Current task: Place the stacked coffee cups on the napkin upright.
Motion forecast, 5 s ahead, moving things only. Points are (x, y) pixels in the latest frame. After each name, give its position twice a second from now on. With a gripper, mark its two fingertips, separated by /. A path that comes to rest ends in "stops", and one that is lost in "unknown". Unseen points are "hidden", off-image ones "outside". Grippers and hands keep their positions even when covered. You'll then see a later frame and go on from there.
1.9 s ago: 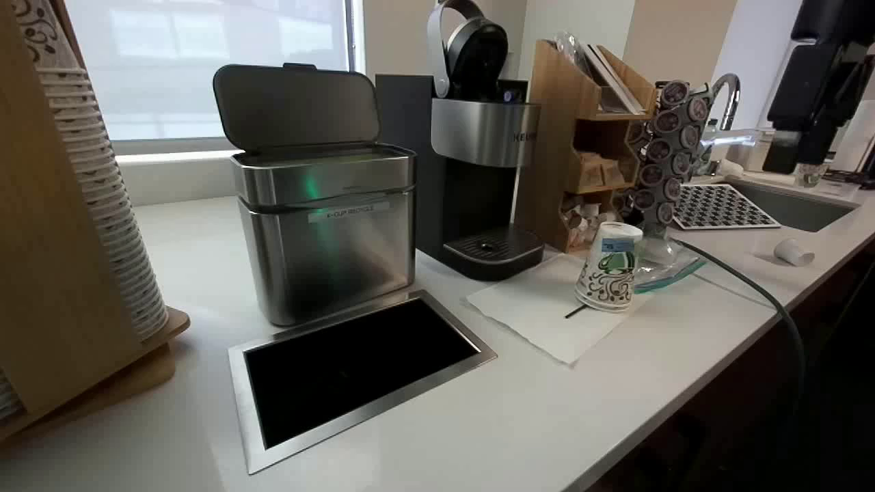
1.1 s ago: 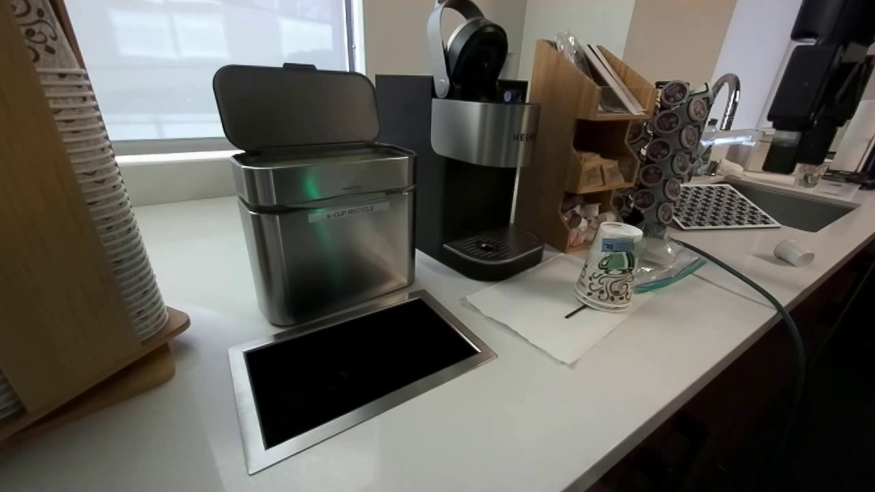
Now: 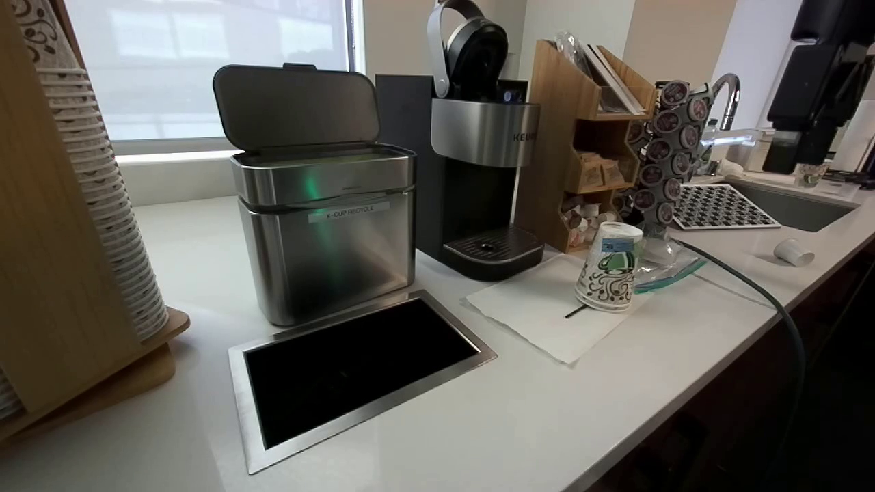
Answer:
gripper: (805, 164)/(777, 174) (805, 164)/(777, 174) (824, 170)/(786, 176) (824, 170)/(785, 176) (810, 173)/(752, 166) (718, 169)/(666, 155) (683, 170)/(634, 156) (682, 169)/(633, 156) (682, 169)/(633, 156) (680, 166)/(631, 154) (668, 149)/(623, 141)

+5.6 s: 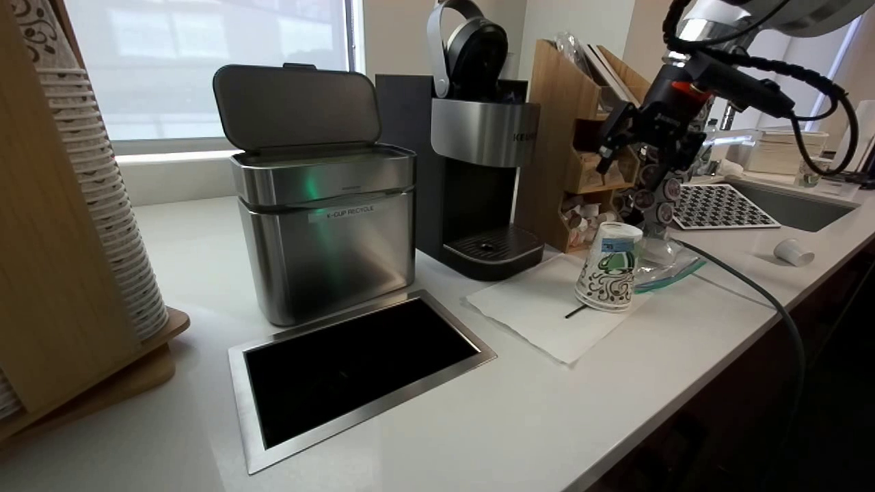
stacked patterned paper cups: (610, 268) (610, 268) (610, 268) (610, 268) (610, 268) (610, 268) (609, 268) (608, 262) (619, 253) (632, 245) (634, 247)
gripper: (647, 191)/(602, 176) (647, 216)/(601, 201) (645, 228)/(597, 214) (642, 236)/(592, 222) (641, 235)/(590, 222) (637, 245)/(586, 232) (632, 249)/(594, 240) (631, 241)/(590, 235) (637, 228)/(593, 229) (652, 217)/(608, 221) (652, 220)/(610, 227)

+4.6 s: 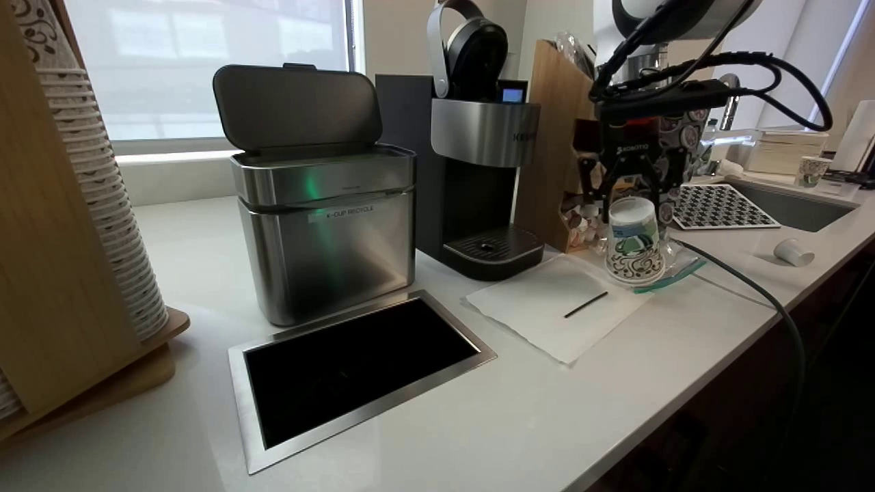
stacked patterned paper cups: (634, 243) (633, 247) (627, 251) (614, 280) (611, 288) stops
gripper: (651, 217)/(609, 222) (650, 221)/(608, 227) (643, 226)/(602, 233) (646, 223)/(588, 234) (626, 219)/(572, 223) (615, 219)/(569, 216) (628, 231)/(589, 226) (631, 232)/(592, 228) (639, 236)/(611, 237) (635, 246)/(616, 250) (615, 256)/(606, 259)

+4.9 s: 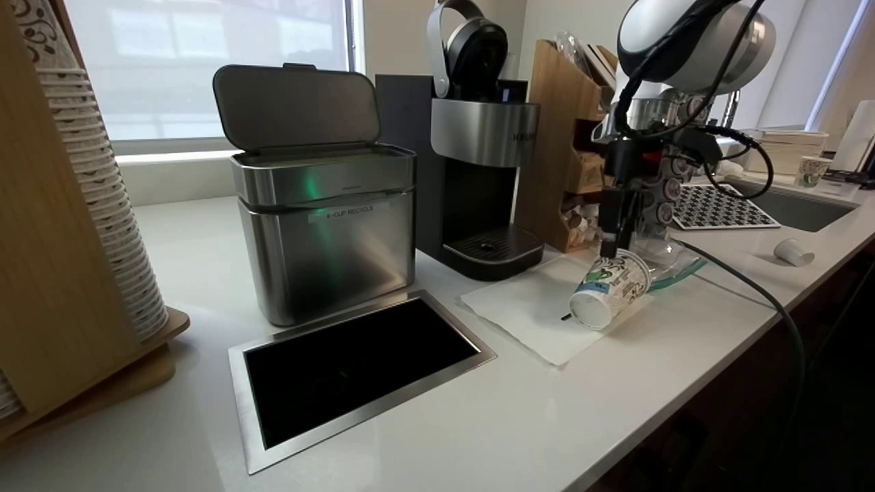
stacked patterned paper cups: (611, 288) (605, 291) (607, 284) (611, 273) (612, 267) (612, 268) (612, 268) (612, 268) (612, 268) (614, 269) (620, 272)
white napkin: (555, 306) (554, 313) (558, 309) (566, 304) (571, 301) (571, 301) (571, 301) (571, 301) (573, 302) (573, 302) (579, 306)
black stir stick: (582, 307) (582, 313) (587, 308) (597, 301) (604, 297) (604, 297) stops
gripper: (621, 254)/(609, 258) (602, 256)/(599, 256) (603, 249)/(600, 249) (611, 228)/(608, 228) (618, 212)/(616, 213) (620, 208)/(613, 211) (646, 200)/(634, 208) (636, 203)/(635, 214) (608, 207)/(618, 221) (596, 219)/(612, 233) (594, 235)/(608, 246)

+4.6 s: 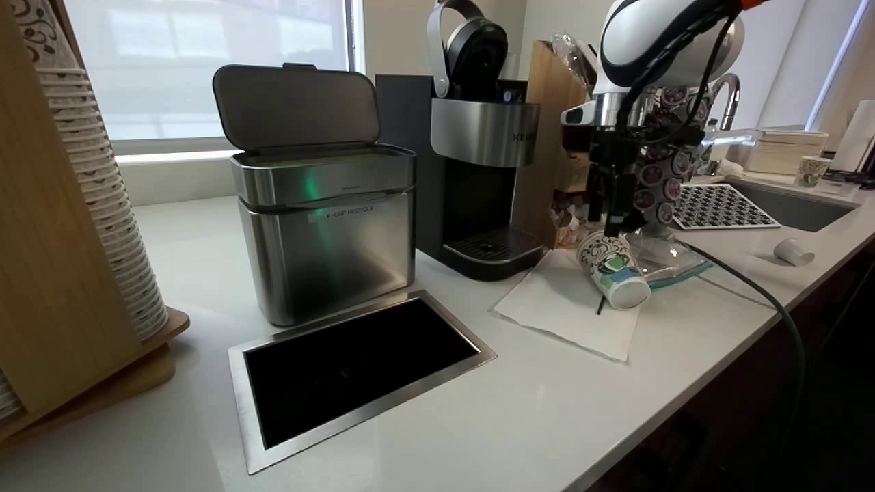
stacked patterned paper cups: (614, 269) (621, 272) (630, 274) (637, 264) (622, 245) (602, 236) (594, 230) (617, 231) (634, 236) (638, 241) (632, 244)
white napkin: (573, 302) (580, 308) (596, 315) (626, 324) stops
black stir stick: (604, 297) (611, 301) (623, 305) (642, 306) stops
gripper: (594, 222)/(611, 236) (596, 238)/(608, 247) (614, 240)/(616, 241) (614, 233)/(615, 233) (606, 202)/(606, 203) (582, 194)/(582, 194) (584, 186)/(584, 187) (605, 190)/(605, 191) (620, 193)/(619, 194) (621, 201)/(620, 202) (615, 200)/(614, 201)

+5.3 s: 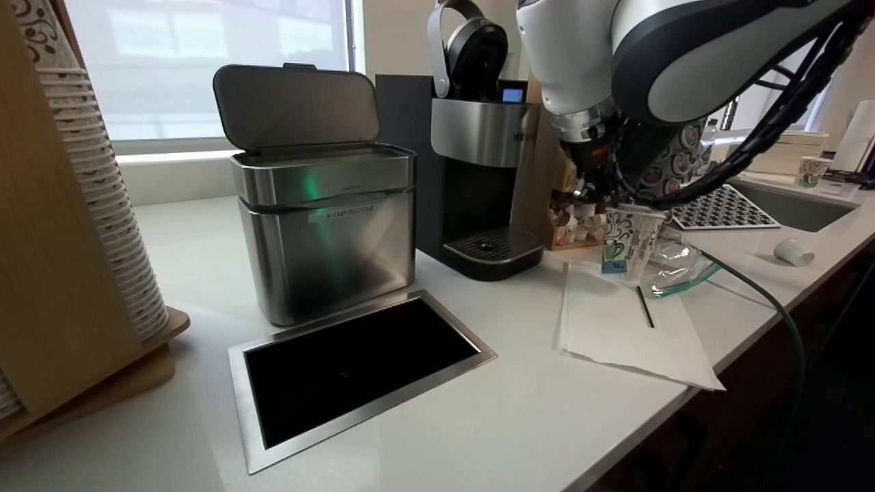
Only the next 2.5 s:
gripper: (612, 200)/(611, 201) (608, 203)/(604, 208) (613, 186)/(590, 214) (622, 168)/(584, 205) (641, 163)/(598, 193) (665, 166)/(624, 191)

